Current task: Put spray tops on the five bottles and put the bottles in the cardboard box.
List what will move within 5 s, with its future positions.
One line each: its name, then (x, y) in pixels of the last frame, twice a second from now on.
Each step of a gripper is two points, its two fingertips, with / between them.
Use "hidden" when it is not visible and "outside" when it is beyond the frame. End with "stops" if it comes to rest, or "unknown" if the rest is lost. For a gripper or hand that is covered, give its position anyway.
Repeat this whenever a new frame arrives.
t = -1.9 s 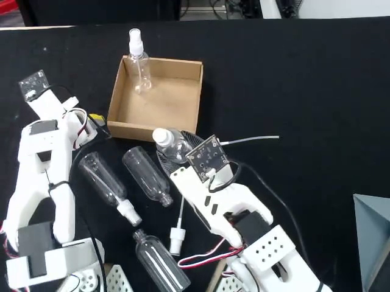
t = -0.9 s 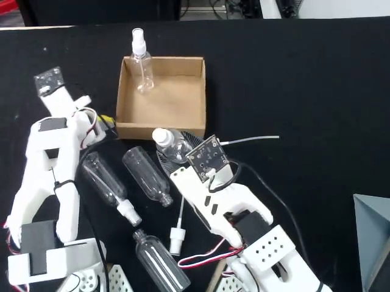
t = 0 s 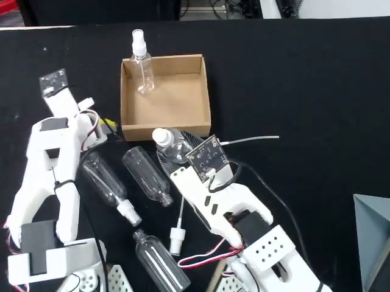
clear bottle with spray top: (174, 146) (174, 142) (172, 128) (162, 116) (152, 103) (146, 93) (145, 85) (145, 77) (143, 78) stops
left gripper: (113, 128)/(117, 124) (100, 126)/(104, 121) (95, 126)/(99, 122) (92, 126)/(96, 122) (89, 126)/(93, 122) stops
right gripper: (157, 150)/(182, 131) (158, 147)/(183, 127) (156, 135)/(183, 113) (146, 122)/(173, 102) (136, 109)/(163, 92) (131, 98)/(157, 83) (131, 90)/(157, 77) (132, 82)/(157, 71) (131, 85)/(155, 74) stops

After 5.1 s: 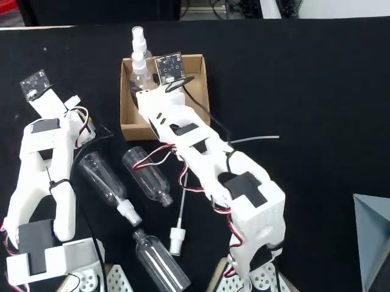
left gripper: (87, 126)/(91, 122) (85, 125)/(89, 121) (85, 125)/(89, 120) (85, 125)/(89, 120) (85, 125)/(89, 120) (85, 125)/(89, 120) (81, 125)/(85, 120) (81, 125)/(85, 120) (75, 126)/(79, 122) (70, 127)/(75, 122) (67, 127)/(71, 122)
right gripper: (130, 87)/(154, 76) (133, 85)/(162, 77) (134, 85)/(166, 77) (136, 87)/(167, 79) (138, 89)/(169, 80) (141, 92)/(171, 82) (144, 92)/(175, 82) (151, 101)/(182, 88) (153, 113)/(183, 99) (147, 135)/(176, 118) (140, 159)/(168, 141)

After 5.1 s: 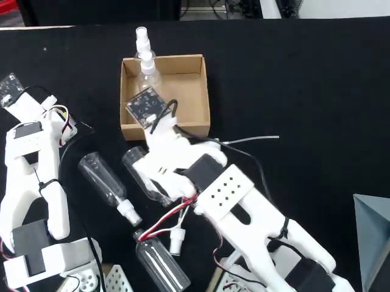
clear bottle without top: (147, 175) (147, 175) (147, 175) (149, 174) (150, 172) (149, 175) (160, 186) (178, 192) (197, 187) (212, 179) (226, 173)
right gripper: (139, 164)/(166, 145) (135, 172)/(160, 153) (135, 177)/(159, 159) (136, 178)/(159, 160) (136, 179)/(158, 161) (137, 180)/(157, 164) (147, 189)/(166, 172) (163, 195)/(184, 178) (182, 187)/(205, 174) (198, 176)/(223, 170) (214, 167)/(239, 168)

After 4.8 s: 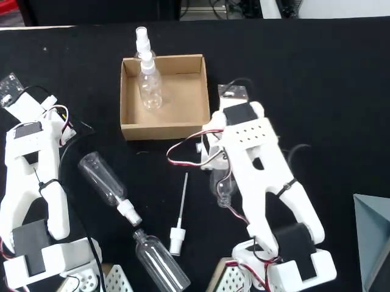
clear bottle without top: (222, 175) (233, 172) (232, 173) (230, 174) (240, 171) (240, 170) (241, 175) (241, 183) stops
right gripper: (208, 170)/(234, 168) (222, 163)/(247, 169) (224, 162)/(246, 174) (226, 160)/(245, 178) (238, 156)/(252, 178) (239, 156)/(252, 178) (240, 160)/(253, 184) (241, 164)/(256, 192) (245, 160)/(260, 190) (251, 156)/(269, 183) (251, 158)/(278, 176)

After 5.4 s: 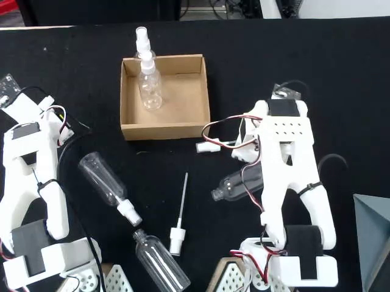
clear bottle without top: (241, 183) (241, 183) (241, 183) (241, 183) (241, 183) (241, 183) (241, 183) (242, 185) (245, 188) (248, 192) (252, 201)
right gripper: (250, 159)/(285, 170) (252, 167)/(283, 166) (253, 174)/(282, 161) (256, 181)/(279, 157) (261, 189)/(270, 155) (263, 192)/(263, 158) (260, 197)/(254, 163) (253, 201)/(245, 168) (252, 203)/(245, 172) (250, 206)/(244, 176) (252, 214)/(247, 188)

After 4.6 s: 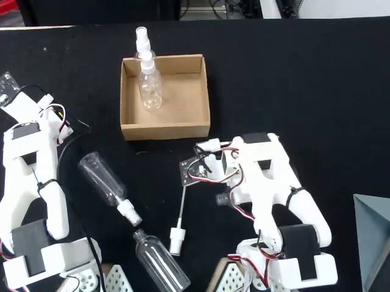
clear bottle without top: (249, 193) (253, 202) (247, 205) (237, 197) (241, 179) (245, 162) (252, 152) (260, 148) (267, 144) (276, 143) (281, 143)
left gripper: (62, 126)/(66, 122) (62, 126)/(66, 122) (62, 126)/(66, 122) (63, 126)/(67, 122) (65, 127)/(69, 123) (67, 129)/(71, 124) (76, 130)/(80, 127) (89, 133)/(94, 130) (115, 143)/(120, 141) (152, 153)/(158, 153) (183, 154)/(188, 155)
right gripper: (250, 207)/(244, 177) (252, 215)/(247, 189) (246, 218)/(241, 191) (235, 209)/(235, 184) (234, 189)/(245, 169) (234, 169)/(255, 154) (238, 158)/(265, 147) (245, 151)/(273, 144) (252, 147)/(281, 142) (261, 145)/(290, 141) (266, 144)/(295, 142)

